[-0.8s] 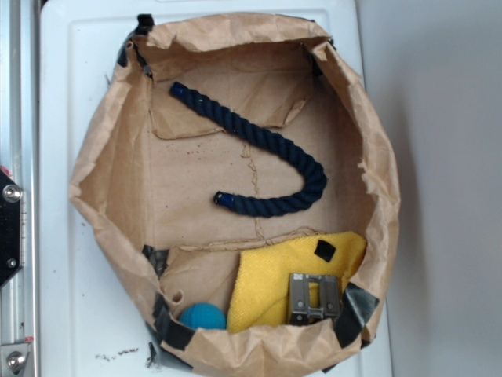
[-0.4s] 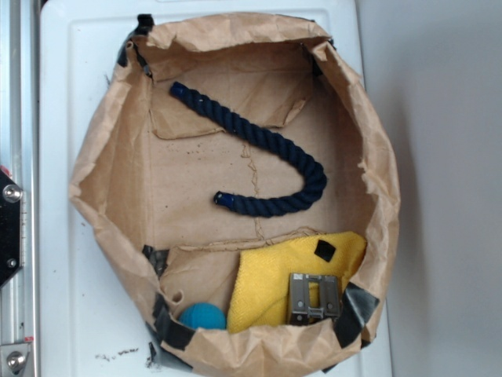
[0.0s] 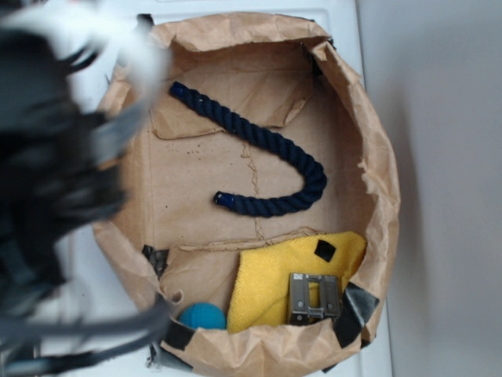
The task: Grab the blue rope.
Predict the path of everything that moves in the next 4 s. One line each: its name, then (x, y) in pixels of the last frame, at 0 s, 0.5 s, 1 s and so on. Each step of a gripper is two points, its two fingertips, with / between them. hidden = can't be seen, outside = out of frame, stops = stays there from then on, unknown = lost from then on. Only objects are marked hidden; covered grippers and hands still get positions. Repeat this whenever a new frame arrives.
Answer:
black robot gripper: (67, 200)/(82, 145) (241, 136)/(273, 94) (251, 142)/(282, 101) (251, 148)/(282, 108) (246, 152)/(275, 114) (258, 156)/(281, 123) (274, 152)/(285, 137) (266, 159)/(277, 144) (261, 163)/(272, 148)

